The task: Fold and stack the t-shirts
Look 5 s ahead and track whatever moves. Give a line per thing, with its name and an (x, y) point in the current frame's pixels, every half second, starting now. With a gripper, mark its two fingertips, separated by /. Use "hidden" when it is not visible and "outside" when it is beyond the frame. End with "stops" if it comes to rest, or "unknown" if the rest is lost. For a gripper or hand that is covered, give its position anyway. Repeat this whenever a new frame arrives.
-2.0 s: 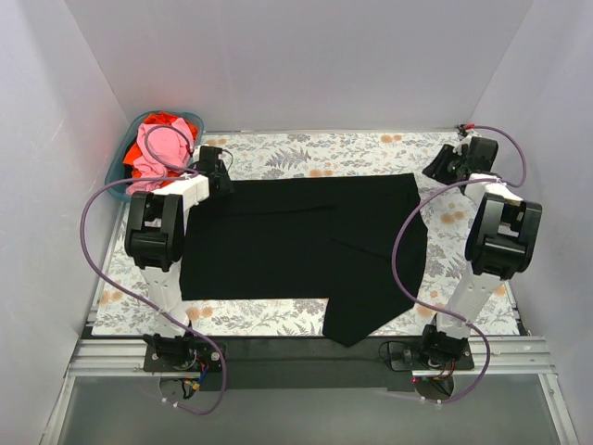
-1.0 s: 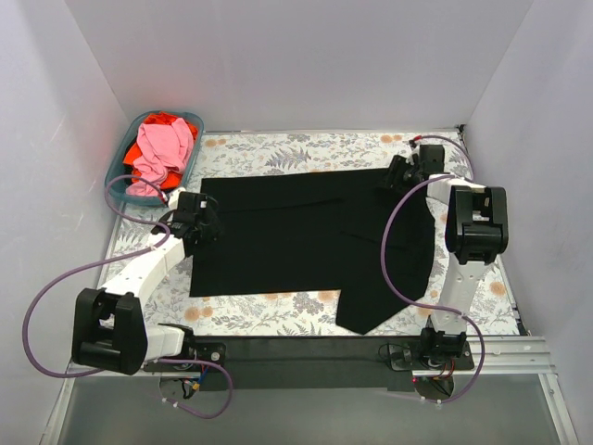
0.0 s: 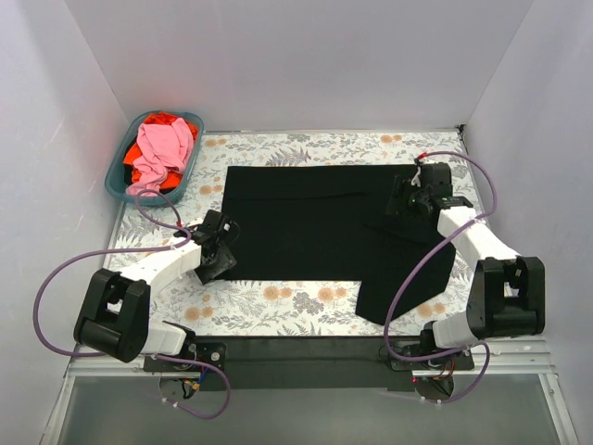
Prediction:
black t-shirt: (343, 231) (343, 231) (343, 231) (343, 231) (342, 226) (340, 221) (339, 215) (340, 212) stops
robot's left gripper: (214, 279)/(229, 269) (215, 276)/(217, 274) (213, 271)/(215, 270) (212, 269)/(214, 268) (209, 269)/(211, 268) (201, 262)/(203, 260) (205, 237)/(206, 236) (211, 225)/(213, 224) stops
robot's right gripper: (386, 209)/(408, 214) (409, 239)/(434, 246) (440, 266)/(453, 276) (438, 269)/(448, 277) (445, 275)/(445, 275) (448, 256)/(448, 256) (447, 234)/(447, 234) (446, 234)/(446, 234) (444, 224)/(444, 224) stops

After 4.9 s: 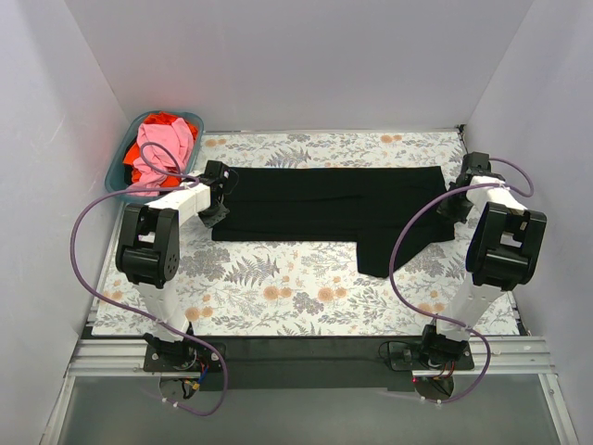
robot's left gripper: (211, 225)/(213, 224) (212, 223)/(213, 222) (210, 215)/(212, 214) (213, 217)/(215, 216) (197, 217)/(218, 201) (195, 244)/(221, 229) (195, 246)/(221, 232) stops
robot's right gripper: (442, 223)/(442, 223) (442, 222)/(442, 222) (442, 222)/(442, 222) (442, 222)/(442, 222) (423, 204)/(441, 210) (398, 259)/(416, 264) (399, 253)/(401, 254) (402, 211)/(402, 211) (398, 204)/(398, 204) (401, 185)/(401, 185) (398, 182)/(410, 186)

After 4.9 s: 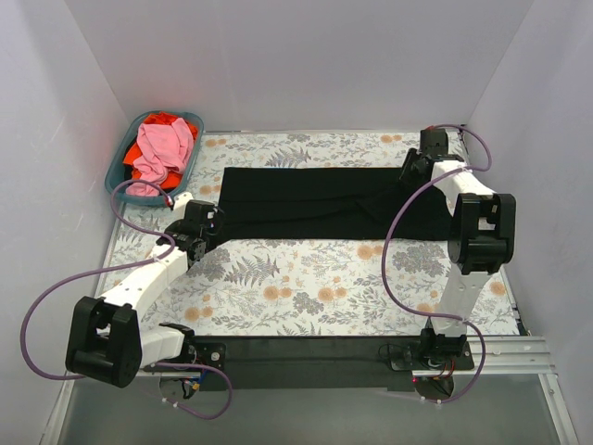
black t-shirt: (335, 203) (335, 203) (335, 203) (333, 208) (327, 221) stops
robot's left gripper: (196, 248)/(220, 235) (199, 244)/(221, 229) (208, 240)/(224, 228) (211, 241)/(213, 239) (187, 262)/(207, 245) (204, 250)/(223, 226) (215, 255)/(230, 229) (217, 247)/(230, 223) (220, 240)/(231, 218) (220, 218)/(233, 198) (204, 229)/(225, 213)
robot's right gripper: (398, 182)/(407, 186) (440, 206)/(451, 214) (438, 220)/(444, 226) (444, 236)/(447, 240) (440, 225)/(450, 234) (364, 217)/(387, 215) (360, 227)/(384, 223) (360, 228)/(383, 224) (360, 229)/(383, 225) (362, 228)/(385, 224) (372, 230)/(389, 229)

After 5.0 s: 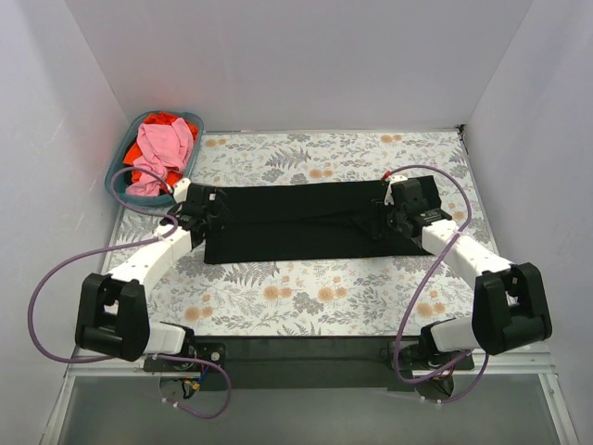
robot's left gripper: (204, 234)/(225, 218) (198, 246)/(222, 233) (197, 244)/(221, 231) (197, 244)/(221, 230) (197, 244)/(221, 230) (197, 243)/(221, 230) (197, 243)/(221, 230) (197, 243)/(221, 230) (199, 244)/(223, 231) stops
robot's right gripper: (372, 232)/(389, 230) (369, 235)/(380, 233) (373, 226)/(373, 226) (363, 206)/(368, 203) (369, 235)/(377, 230) (371, 237)/(375, 234) (370, 209)/(370, 209) (364, 193)/(367, 190) (343, 182)/(355, 168) (370, 204)/(382, 195) (364, 209)/(374, 202)

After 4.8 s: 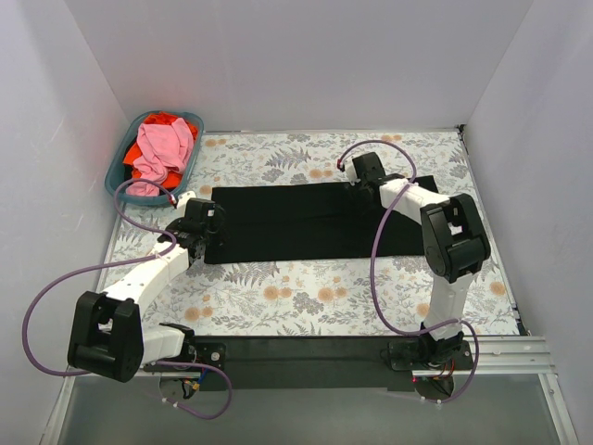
robot's right gripper: (365, 207)/(376, 199) (366, 203)/(374, 197) (380, 180)/(380, 180) (369, 196)/(374, 193) (361, 199)/(368, 197) (369, 199)/(370, 199) (379, 181)/(379, 181) (386, 171)/(396, 167) (343, 181)/(351, 179) (340, 190)/(346, 189) (343, 190)/(343, 190)

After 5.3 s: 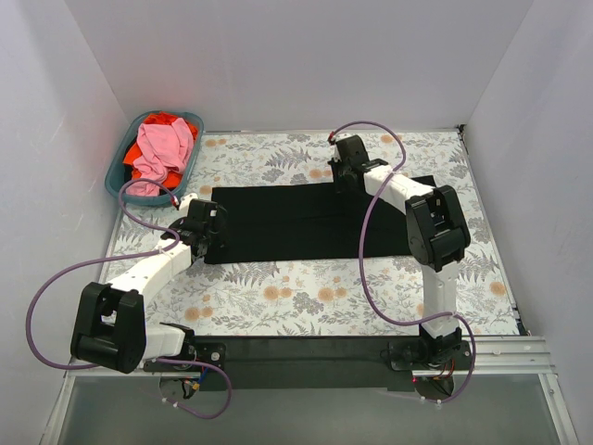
robot's left gripper: (203, 250)/(227, 237) (206, 249)/(230, 237) (273, 205)/(294, 196) (317, 200)/(334, 192) (330, 196)/(343, 190) (338, 197)/(346, 193) (341, 194)/(343, 193) (342, 197)/(344, 197) (350, 195)/(352, 195) (354, 205)/(356, 206) (353, 198)/(355, 199)
robot's right gripper: (339, 186)/(339, 186) (334, 191)/(341, 189) (380, 172)/(387, 171) (380, 172)/(386, 171) (380, 173)/(384, 173) (382, 173)/(382, 173) (382, 172)/(382, 172) (388, 170)/(388, 170) (394, 177)/(394, 177) (404, 180)/(404, 180) (402, 173)/(402, 173)

